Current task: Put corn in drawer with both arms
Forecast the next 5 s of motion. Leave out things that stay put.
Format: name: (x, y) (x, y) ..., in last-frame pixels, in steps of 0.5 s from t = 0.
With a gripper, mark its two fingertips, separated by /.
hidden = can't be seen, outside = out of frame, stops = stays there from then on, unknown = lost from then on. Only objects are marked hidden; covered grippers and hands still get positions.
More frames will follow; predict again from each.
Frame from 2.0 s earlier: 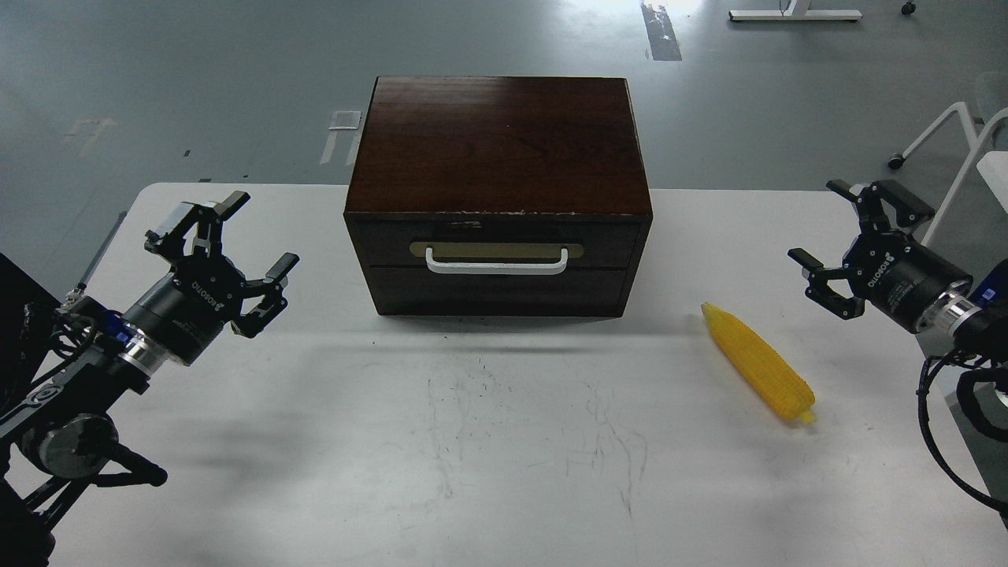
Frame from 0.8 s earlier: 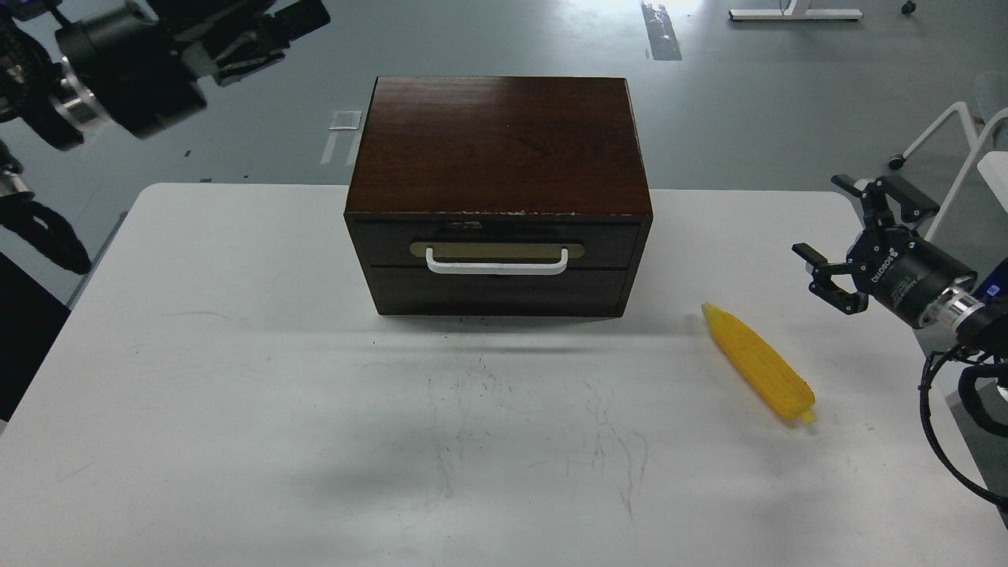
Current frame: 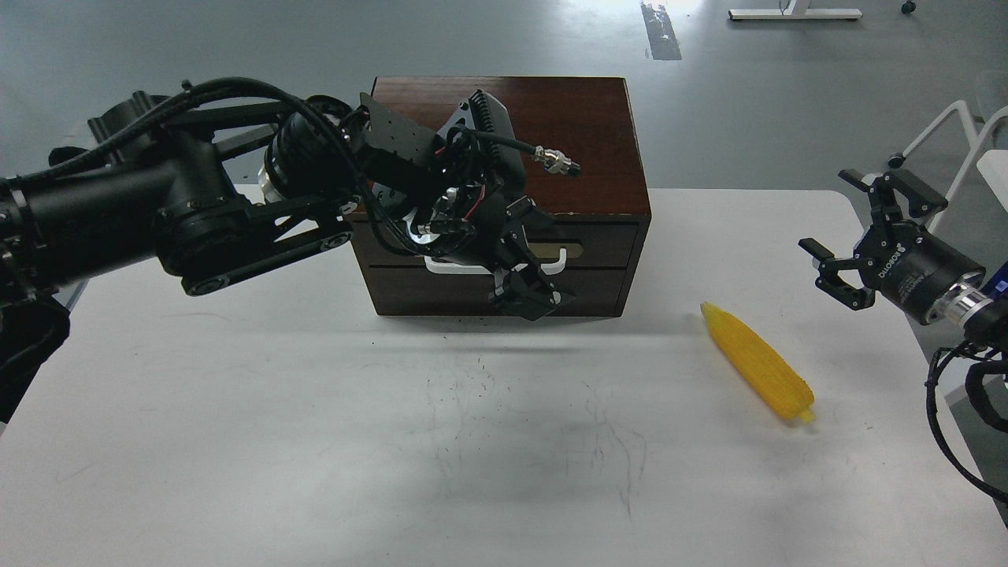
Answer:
dark wooden drawer with white handle: (496, 244) (496, 244) (496, 244) (496, 244) (496, 252) (496, 269) stops
robot's left gripper: (575, 292)/(555, 222) (539, 307)/(522, 240) (527, 313)/(511, 247) (519, 317)/(503, 252) (523, 347)/(511, 279) (518, 387)/(513, 314) (510, 395)/(507, 321) (502, 379)/(498, 305) (496, 372)/(497, 297) (501, 366)/(505, 288) (531, 216)/(495, 178)
robot's right gripper: (852, 163)/(812, 227) (853, 165)/(812, 229) (856, 166)/(815, 230) (856, 166)/(816, 230) (860, 165)/(820, 229) (863, 165)/(822, 229) (862, 165)/(822, 229) (862, 166)/(821, 230) (862, 166)/(821, 230) (869, 167)/(828, 231) (872, 167)/(831, 230)

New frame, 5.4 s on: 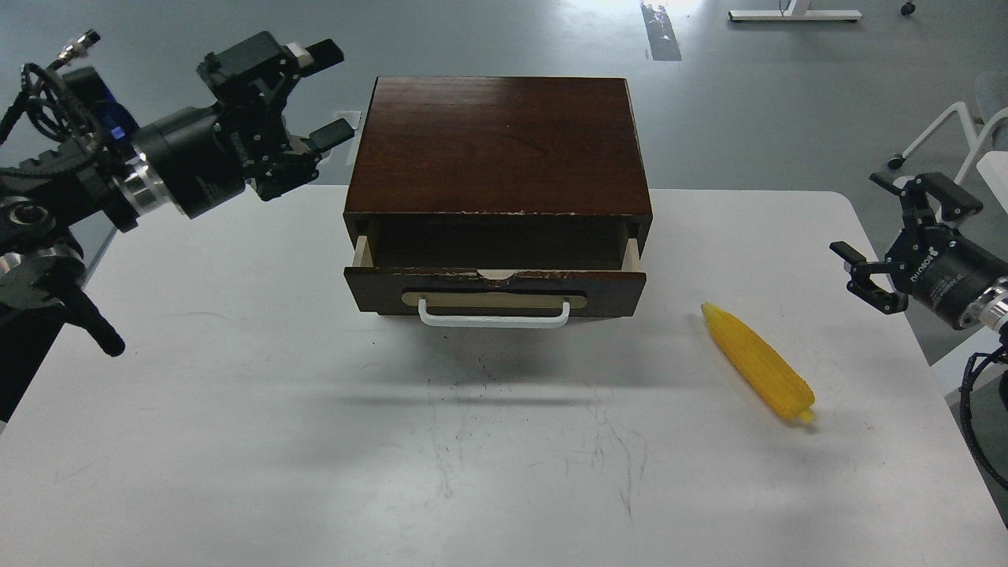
yellow corn cob: (759, 364) (759, 364) (759, 364) (759, 364) (759, 364) (754, 306) (672, 133) (530, 167) (498, 226) (502, 235) hidden
robot's left gripper: (329, 32)/(346, 106) (210, 112)/(253, 178) (206, 133)/(251, 196) (212, 133)/(257, 196) (215, 134)/(260, 197) (214, 131)/(260, 194) (205, 120)/(253, 183) (194, 108)/(245, 173) stops
robot's right gripper: (885, 166)/(844, 230) (877, 197)/(868, 258) (809, 295)/(852, 308) (750, 339)/(795, 338) (748, 350)/(761, 348) (749, 325)/(755, 324) (711, 98)/(718, 94) (514, 167)/(518, 156) (498, 224)/(500, 211) (504, 247)/(509, 204) (504, 252)/(511, 198)

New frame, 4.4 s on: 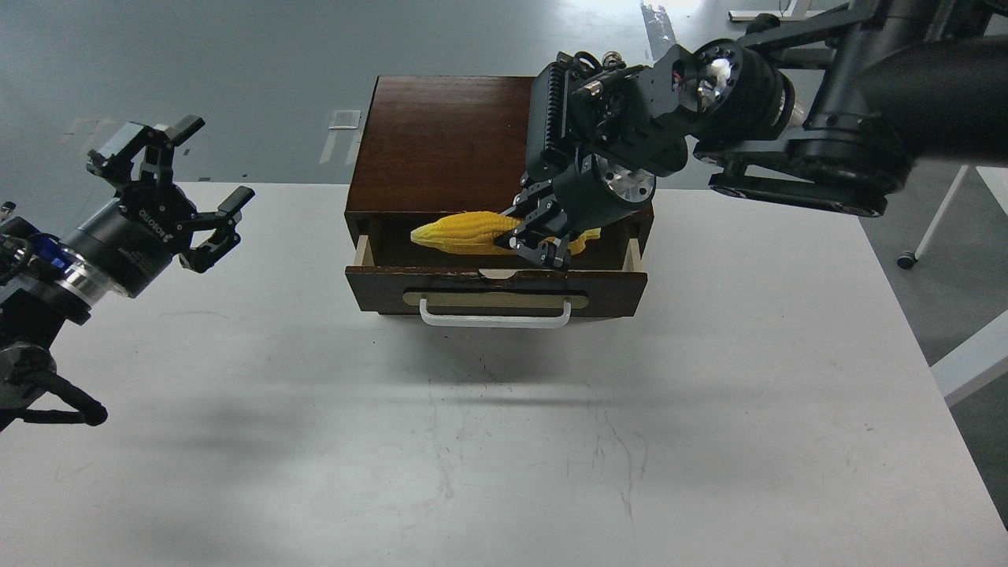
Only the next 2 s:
yellow corn cob: (502, 235) hidden hidden (498, 247) (492, 255)
robot's left gripper: (189, 106)/(240, 172) (190, 106)/(241, 172) (190, 106)/(242, 172) (202, 114)/(252, 179) (218, 133)/(267, 195)
robot's right gripper: (504, 245)/(508, 206) (504, 251)/(511, 198) (509, 147)/(548, 93) (663, 37)/(675, 88) (774, 102)/(739, 167)

